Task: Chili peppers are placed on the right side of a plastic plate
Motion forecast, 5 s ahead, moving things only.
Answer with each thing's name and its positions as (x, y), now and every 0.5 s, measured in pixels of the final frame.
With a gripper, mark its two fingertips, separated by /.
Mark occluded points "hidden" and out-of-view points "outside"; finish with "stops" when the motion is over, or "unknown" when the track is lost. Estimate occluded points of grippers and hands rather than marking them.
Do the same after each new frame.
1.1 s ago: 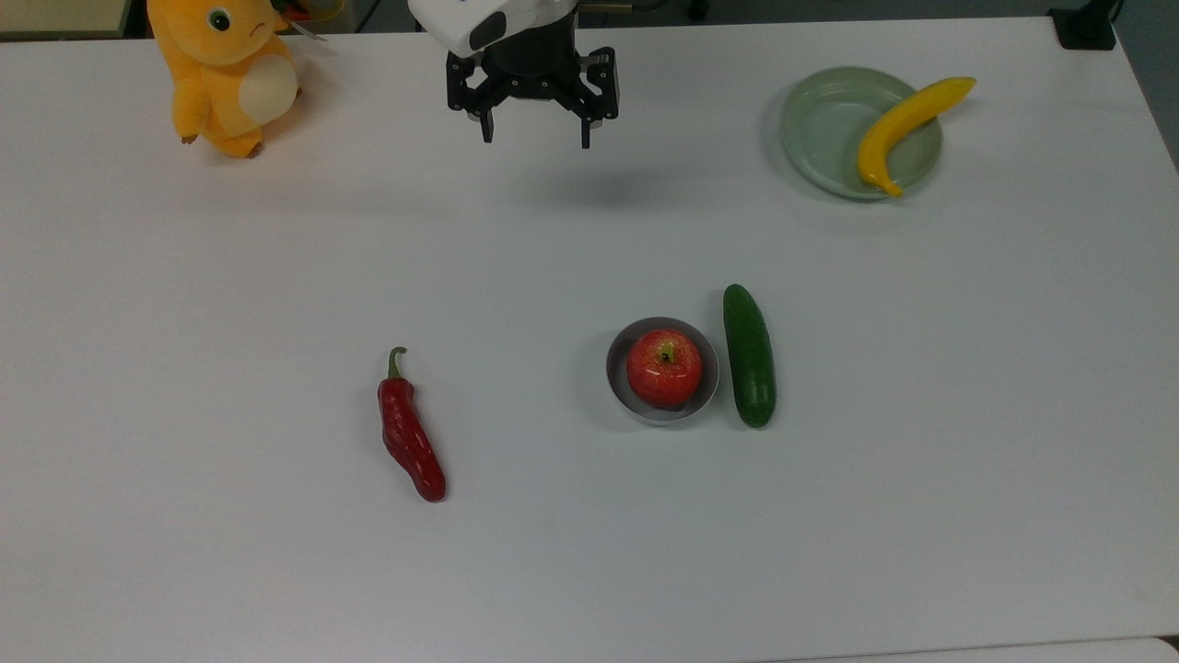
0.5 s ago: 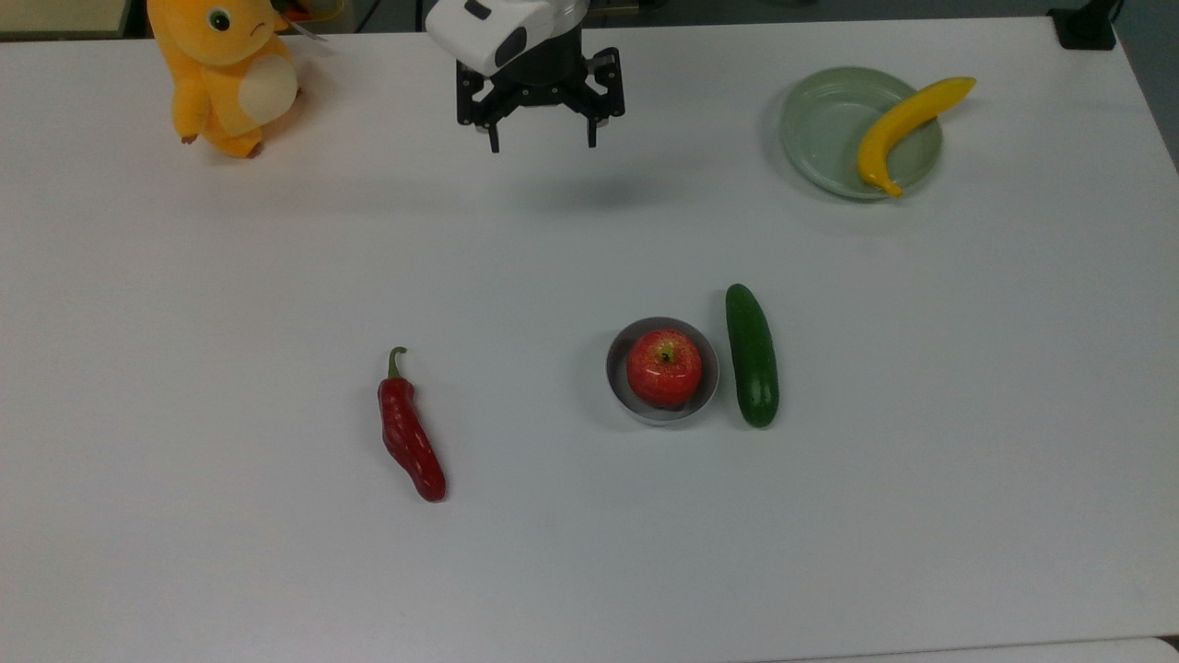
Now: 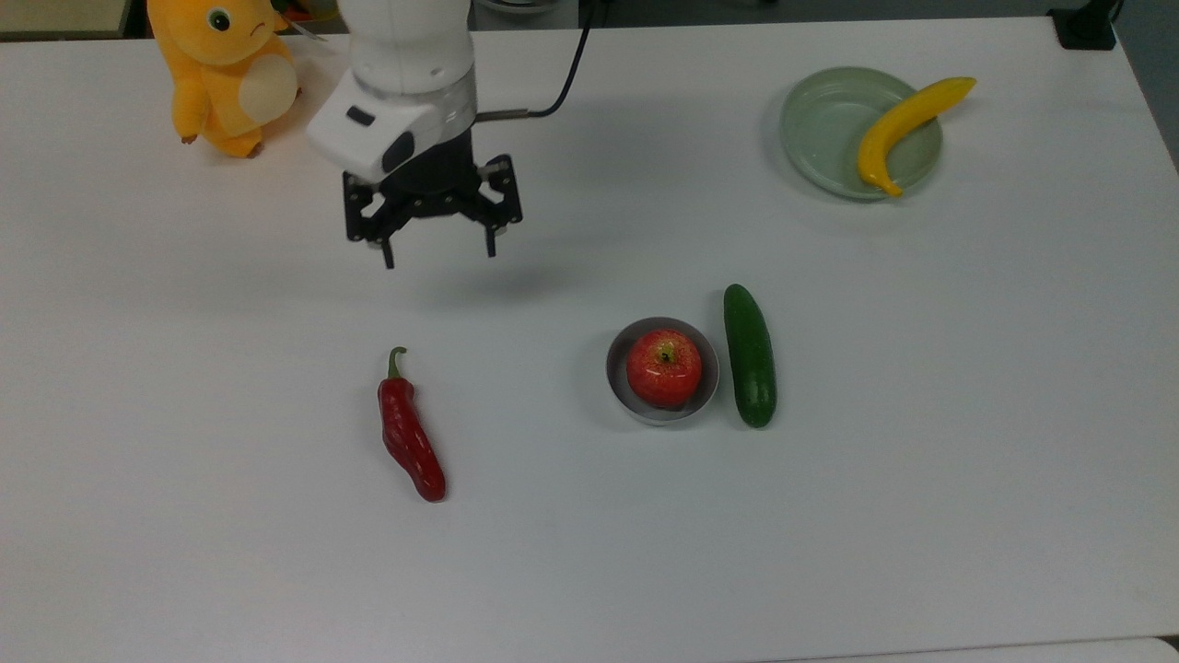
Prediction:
red chili pepper: (409, 433) (409, 433) (409, 433) (407, 436) (396, 437) (422, 394) (553, 276) (699, 190) (752, 146) (758, 135) (750, 141)
black two-finger gripper: (390, 267)/(492, 254) (358, 364)/(456, 351) (348, 409)/(441, 395) (357, 420)/(427, 406) (362, 420)/(402, 410) (390, 375)/(432, 368) (519, 256)/(562, 252) (672, 165)/(714, 165) (725, 122)/(762, 122) (727, 105)/(777, 103) (714, 103)/(789, 98)

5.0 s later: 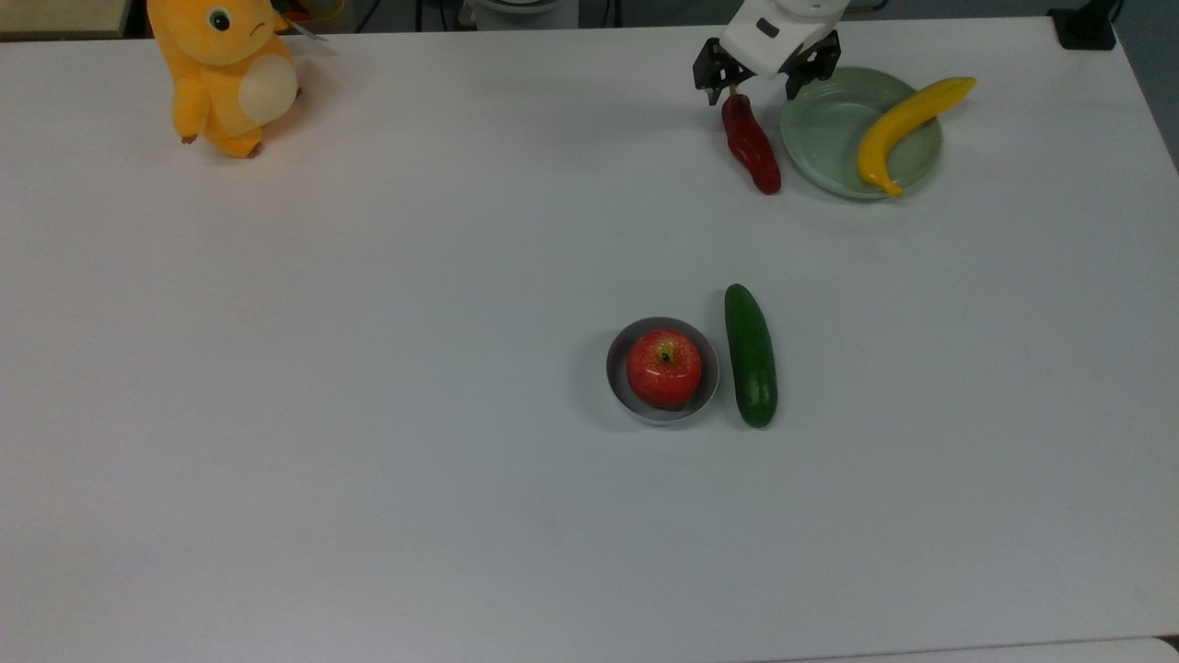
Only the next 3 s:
black two-finger gripper: (713, 103)/(790, 98) (632, 117)/(725, 119) (505, 118)/(604, 133) (459, 105)/(562, 120) (478, 115)/(577, 127) (484, 116)/(585, 127) (493, 118)/(593, 128)

